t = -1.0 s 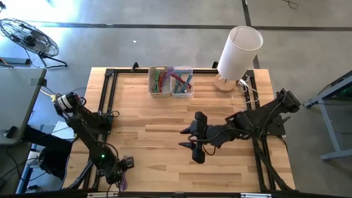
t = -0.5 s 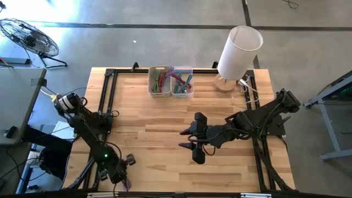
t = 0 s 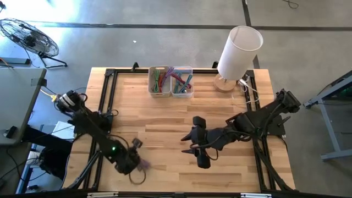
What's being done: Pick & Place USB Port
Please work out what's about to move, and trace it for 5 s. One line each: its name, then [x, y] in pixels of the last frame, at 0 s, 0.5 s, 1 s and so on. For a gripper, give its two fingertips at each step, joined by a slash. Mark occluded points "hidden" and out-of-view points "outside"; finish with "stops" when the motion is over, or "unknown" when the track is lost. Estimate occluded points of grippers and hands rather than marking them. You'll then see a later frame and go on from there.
purple coiled USB cable: [142, 164] [152, 146] [154, 132] [162, 94] [161, 69] [161, 71] [161, 78] [159, 82] stops
robot's left gripper: [138, 158]/[138, 158] [144, 140]/[144, 141] [136, 128]/[136, 128] [160, 99]/[160, 99] [160, 73]/[161, 73] [161, 79]/[161, 80] [158, 80]/[159, 80] [157, 79]/[159, 80] [166, 77]/[166, 81] [139, 84]/[138, 89] [121, 95]/[121, 96]
robot's right gripper: [182, 151]/[181, 141] [186, 154]/[183, 144] [183, 143]/[181, 132] [180, 130]/[179, 121] [179, 127]/[179, 118] [181, 128]/[181, 119] [183, 132]/[183, 122] [184, 133]/[183, 124] [190, 130]/[189, 121] [227, 96]/[227, 86] [239, 84]/[239, 84]

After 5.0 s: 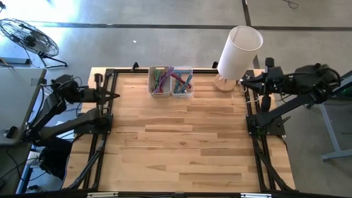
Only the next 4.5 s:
robot's left gripper: [121, 95]/[121, 96] [113, 97]/[113, 97] [126, 99]/[126, 99] [133, 99]/[133, 99] [137, 96]/[137, 96] [137, 95]/[137, 95] [137, 95]/[137, 95] [137, 95]/[137, 95] [138, 97]/[138, 97] [138, 100]/[138, 100]
robot's right gripper: [239, 84]/[239, 84] [241, 87]/[241, 87] [235, 96]/[235, 96] [230, 102]/[230, 102] [225, 105]/[225, 105] [223, 105]/[223, 105] [222, 102]/[222, 102] [219, 104]/[219, 104] stops

